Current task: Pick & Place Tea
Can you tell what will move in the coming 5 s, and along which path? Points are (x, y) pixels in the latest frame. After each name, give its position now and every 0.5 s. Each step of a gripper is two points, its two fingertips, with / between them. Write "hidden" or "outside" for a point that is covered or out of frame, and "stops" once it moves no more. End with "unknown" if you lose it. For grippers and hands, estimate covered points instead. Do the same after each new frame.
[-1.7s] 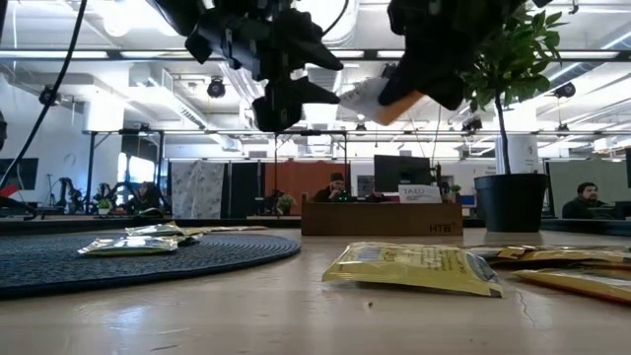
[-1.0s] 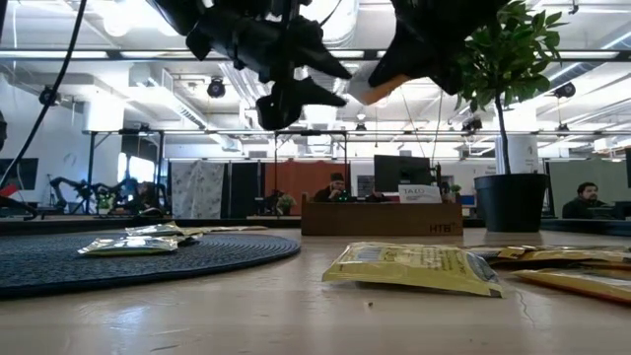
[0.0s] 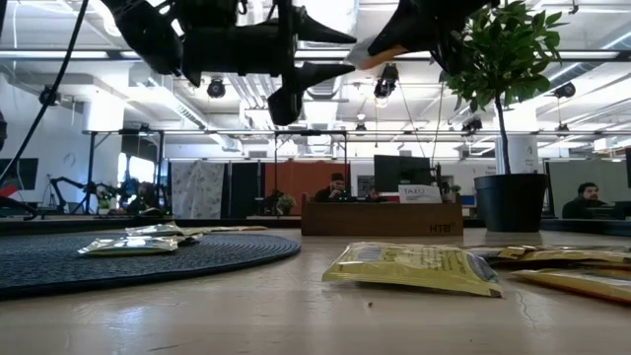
white and orange Tazo tea packet: (378, 48) (376, 48) (371, 62) (367, 85) (371, 85) (371, 86) (392, 104) (407, 137) (417, 164) (419, 179) (421, 194)
robot's left gripper: (354, 63)/(355, 38) (356, 45)/(356, 43) (355, 62)/(355, 62) (355, 84)/(355, 84) (361, 74)/(361, 74) (361, 75)/(361, 75) (352, 91)/(359, 81) (324, 87)/(334, 76) (289, 91)/(299, 79) (283, 92)/(293, 81) (282, 93)/(293, 82)
robot's right gripper: (370, 55)/(370, 55) (366, 48)/(366, 49) (381, 67)/(389, 80) (393, 61)/(398, 82) (377, 51)/(377, 71) (368, 71)/(368, 74) (390, 93)/(390, 93) (408, 135)/(408, 135) (413, 164)/(413, 164) (415, 177)/(415, 177) (416, 187)/(415, 187)

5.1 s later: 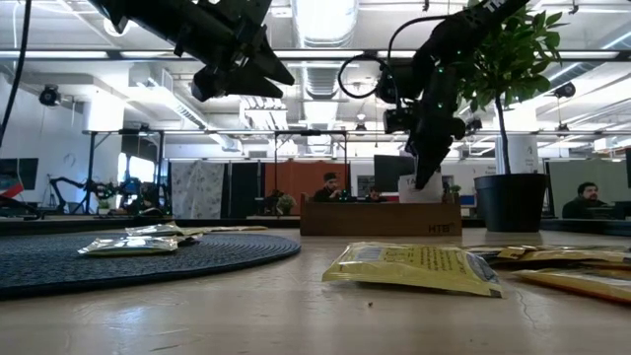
orange tea packet: (511, 252) (511, 252) (511, 252) (511, 252) (511, 252) (510, 251) (509, 249) (490, 244) (483, 231) (484, 220) (475, 217)
robot's left gripper: (282, 93)/(293, 82) (282, 93)/(293, 82) (284, 99)/(294, 85) (274, 123)/(282, 106) (289, 121)/(293, 95) (374, 182)/(386, 158) (408, 248)/(426, 230) (411, 254)/(430, 236) (444, 216)/(463, 191) (457, 196)/(477, 170) (447, 211)/(456, 203)
robot's right gripper: (418, 190)/(417, 190) (412, 180)/(412, 180) (404, 132)/(403, 135) (484, 109)/(481, 118) (578, 158)/(587, 169) (548, 212)/(580, 229) (528, 223)/(574, 250) (507, 234)/(548, 259) (509, 239)/(534, 254) (516, 243)/(522, 247) (499, 228)/(506, 232)

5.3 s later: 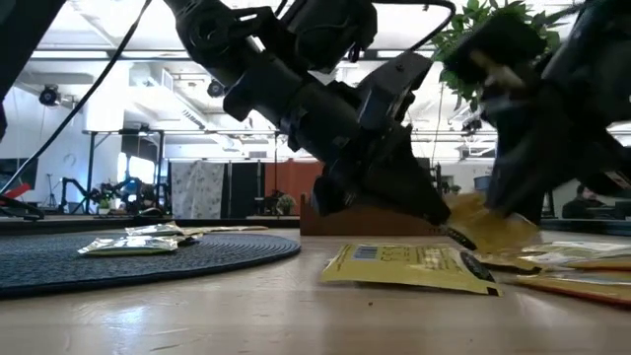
orange tea packet: (488, 223) (385, 102) hidden hidden hidden hidden hidden hidden hidden (380, 12) (372, 20)
yellow tea packet: (409, 268) (388, 264) stops
robot's left gripper: (445, 213)/(445, 213) (355, 85)/(355, 85) outside outside outside outside outside outside outside outside (314, 7)/outside
robot's right gripper: (493, 206)/(499, 211) (485, 81)/(488, 86) outside/(427, 16) outside outside outside outside outside outside (375, 11)/(375, 11) (372, 15)/(372, 15)

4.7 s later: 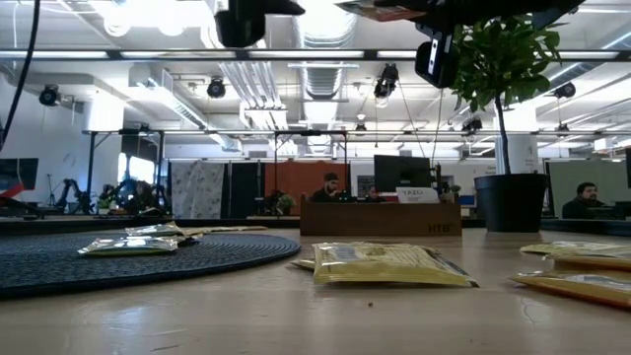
orange tea packet: (381, 9) (367, 27) (359, 12) (359, 11) (359, 10) (360, 13) (332, 80) (323, 132) (334, 125) (356, 123) (368, 136)
robot's left gripper: (302, 12)/outside (323, 8)/outside (331, 14)/outside (325, 35)/(331, 10) (345, 25)/outside (347, 14)/(348, 14) (323, 79)/(323, 79) (311, 139)/(311, 139) (317, 111)/(317, 111) (349, 133)/(349, 133) (361, 137)/(361, 137)
robot's right gripper: (376, 9)/(376, 9) (365, 23)/(365, 23) (359, 5)/(359, 5) (360, 6)/(360, 6) (360, 0)/(360, 0) (360, 10)/(361, 19) (371, 30)/(377, 56) (373, 39)/(380, 65) (376, 67)/(383, 88) (375, 75)/(375, 91) (367, 103)/(365, 114)

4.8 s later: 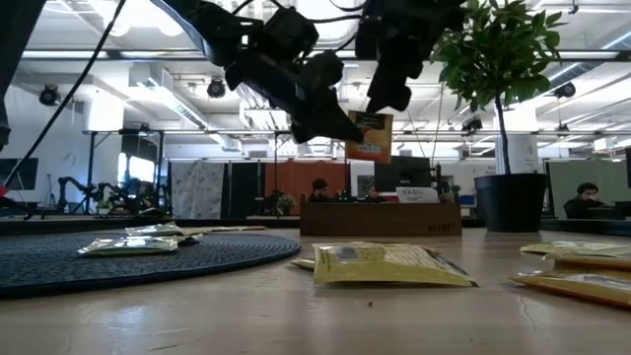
orange tea packet: (369, 137) (368, 135) (366, 134) (369, 148) (374, 172) (378, 193) (378, 202) (378, 210) stops
robot's left gripper: (361, 137)/(361, 137) (360, 135)/(360, 135) (352, 130)/(352, 129) (323, 150)/(329, 147) (271, 133)/(277, 124) (249, 112)/(253, 100) (247, 111)/(251, 98) (247, 112)/(251, 98) (243, 120)/(247, 107) (238, 128)/(243, 114) (234, 120)/(238, 103)
robot's right gripper: (368, 96)/(366, 110) (370, 114)/(369, 118) (369, 117)/(369, 117) (371, 131)/(371, 131) (376, 168)/(376, 168) (377, 185)/(377, 185) (373, 194)/(373, 194) (371, 188)/(371, 184) (353, 134)/(356, 134) (358, 165)/(361, 166) (367, 206)/(367, 206)

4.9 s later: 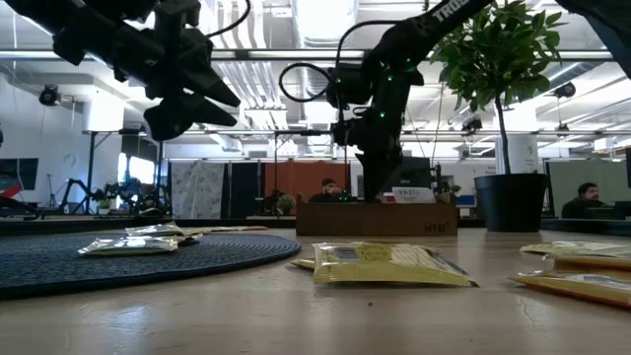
shiny tea packet with dark label: (396, 248) (396, 248) (396, 248) (396, 248) (396, 248) (396, 248) (396, 248) (396, 248) (398, 244) (401, 238) (403, 234)
robot's left gripper: (234, 121)/(238, 104) (230, 127)/(235, 112) (228, 133)/(233, 118) (230, 132)/(234, 118) (230, 131)/(235, 117) (229, 130)/(232, 115) (275, 156)/(276, 143) (342, 200)/(341, 199) (338, 242)/(335, 243) (351, 241)/(349, 240) (354, 254)/(354, 252)
robot's right gripper: (367, 202)/(367, 202) (371, 221)/(371, 221) (356, 195)/(356, 195) (357, 165)/(357, 165) (422, 159)/(422, 159) (421, 170)/(414, 178) (437, 216)/(440, 217) (442, 187)/(451, 203) (439, 234)/(460, 248) (411, 236)/(435, 254) (388, 223)/(405, 239)

